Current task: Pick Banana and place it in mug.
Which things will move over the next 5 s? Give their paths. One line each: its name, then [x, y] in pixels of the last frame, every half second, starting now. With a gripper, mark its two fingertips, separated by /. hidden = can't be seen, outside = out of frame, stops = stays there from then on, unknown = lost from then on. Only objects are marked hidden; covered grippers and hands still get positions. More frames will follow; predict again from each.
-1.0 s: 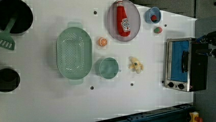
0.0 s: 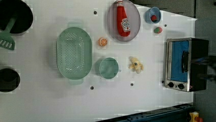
peeled toy banana: [136, 65] [136, 65] [136, 65] [136, 66] [136, 65] [144, 70] [175, 63] [174, 69] [133, 80] [116, 75] [110, 70]
black robot gripper: [191, 62]/[196, 76] [169, 62]/[172, 71] [146, 63]/[148, 66] [137, 65]/[139, 66] [134, 66]/[136, 67] [142, 70]/[144, 71] [173, 64]/[174, 66] [171, 70]/[173, 72] [131, 80]/[133, 82] [114, 75]/[115, 77] [107, 70]/[109, 71]

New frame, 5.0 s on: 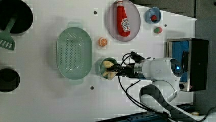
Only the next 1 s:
black robot gripper: [107, 69]/[108, 70] [112, 65]/[123, 72] [151, 66]/[163, 77]

